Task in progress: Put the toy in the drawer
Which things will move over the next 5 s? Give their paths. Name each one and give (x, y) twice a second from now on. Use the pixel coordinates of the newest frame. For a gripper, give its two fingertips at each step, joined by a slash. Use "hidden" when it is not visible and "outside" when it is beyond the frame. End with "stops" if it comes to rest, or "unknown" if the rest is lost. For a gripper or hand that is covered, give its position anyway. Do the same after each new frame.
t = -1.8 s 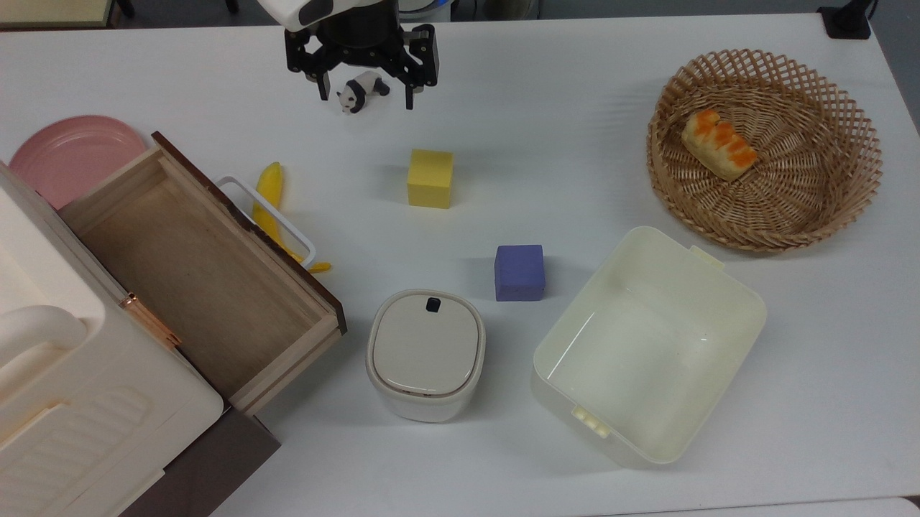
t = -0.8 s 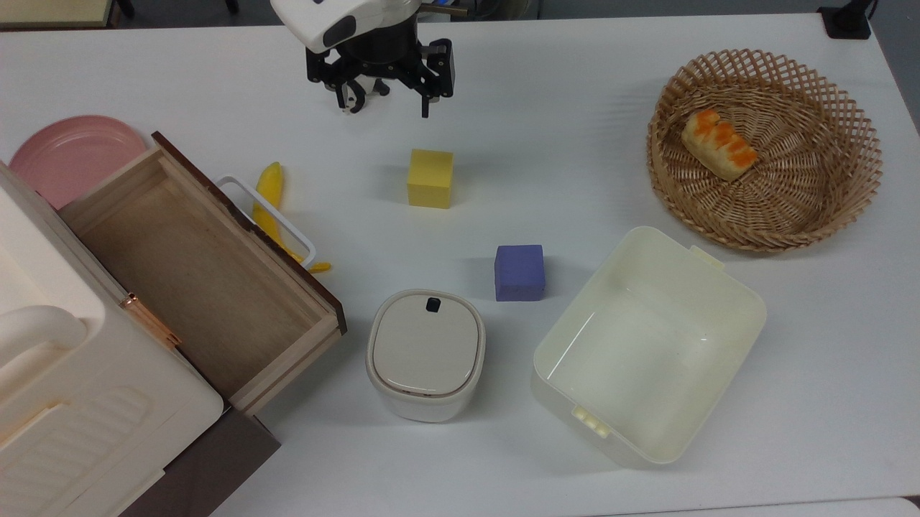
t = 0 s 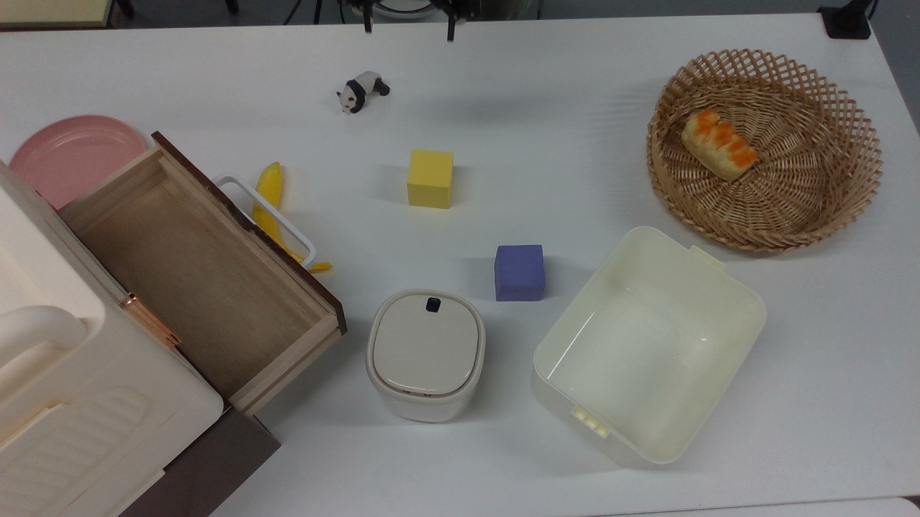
toy panda: (362, 92) (362, 92) (362, 92) (362, 92) (362, 92) (362, 92) (362, 92) (362, 92) (365, 94) (365, 93) (364, 73)
gripper: (372, 28)/(446, 35) outside outside outside (336, 19)/(390, 44) (332, 42)/(383, 64) (337, 64)/(386, 84) (342, 75)/(390, 95) (353, 87)/(385, 99) (360, 90)/(380, 98) (356, 72)/(378, 79)

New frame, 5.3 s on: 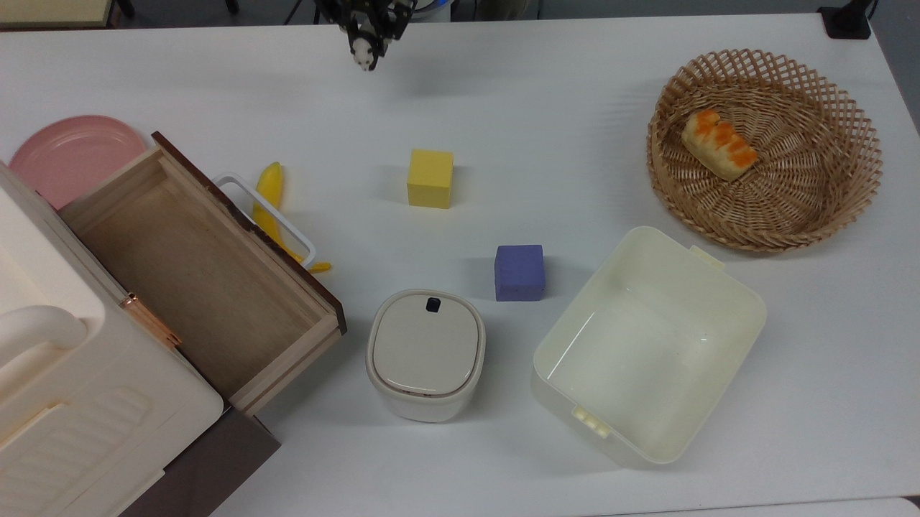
toy panda: (368, 47) (345, 12) (261, 44) (196, 119) (153, 164) (141, 211) (152, 244) (162, 250) stops
gripper: (357, 45)/(382, 51) (337, 4)/(364, 11) (254, 49)/(282, 60) (194, 115)/(219, 129) (150, 161)/(172, 179) (148, 202)/(168, 221) (155, 240)/(176, 260) (149, 231)/(187, 268) (114, 195)/(163, 241) (98, 146)/(147, 191) (155, 99)/(214, 138)

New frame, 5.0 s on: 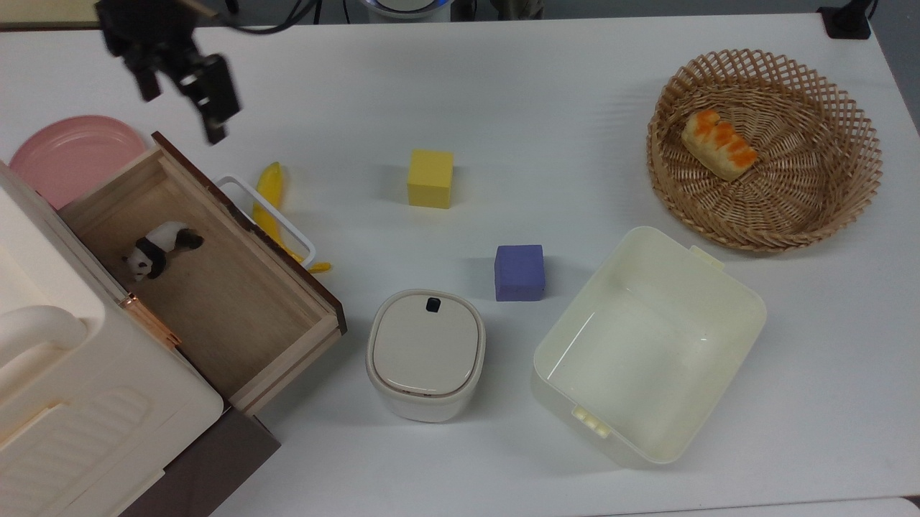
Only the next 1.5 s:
gripper: (153, 100)/(212, 140) (256, 83)/(328, 107) (318, 71)/(394, 87) (327, 70)/(405, 79)

